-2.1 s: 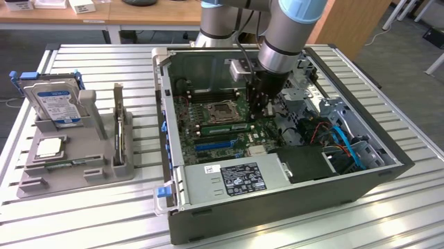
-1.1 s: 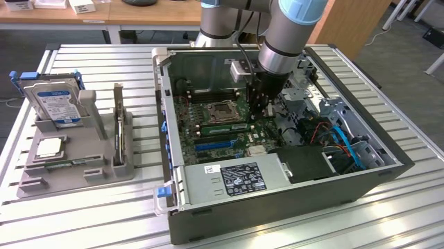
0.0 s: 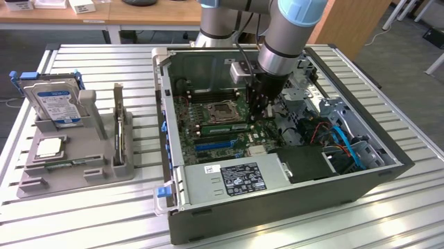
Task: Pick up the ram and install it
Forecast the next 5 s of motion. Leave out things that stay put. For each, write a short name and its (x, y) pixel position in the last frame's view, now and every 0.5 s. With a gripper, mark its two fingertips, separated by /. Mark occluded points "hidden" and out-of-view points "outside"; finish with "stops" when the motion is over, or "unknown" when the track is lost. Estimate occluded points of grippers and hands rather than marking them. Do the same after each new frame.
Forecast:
black robot gripper: (250, 124)/(250, 122) (250, 125)/(250, 122) (250, 125)/(250, 122) (250, 124)/(250, 122) (250, 122)/(250, 120) (251, 122)/(250, 119) (251, 121)/(250, 119) (249, 121)/(249, 119) (248, 121)/(247, 119) (246, 121)/(245, 119) (241, 122)/(240, 119)

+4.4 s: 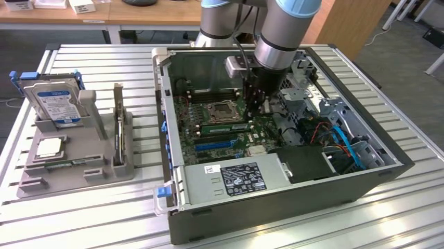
black robot gripper: (247, 121)/(246, 119) (242, 121)/(241, 119) (236, 122)/(235, 120) (231, 122)/(230, 120) (226, 123)/(225, 120) (221, 123)/(221, 121) (217, 123)/(216, 121) stops

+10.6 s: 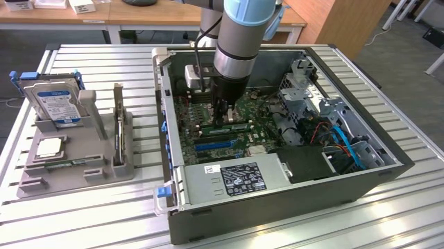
black robot gripper: (218, 127)/(217, 125) (218, 126)/(217, 124) (218, 125)/(217, 123) (218, 124)/(217, 122) (218, 123)/(218, 121) (219, 121)/(218, 119) (220, 120)/(219, 118) (223, 120)/(222, 118) (227, 120)/(226, 118) (230, 120)/(229, 118) (233, 120)/(232, 118)

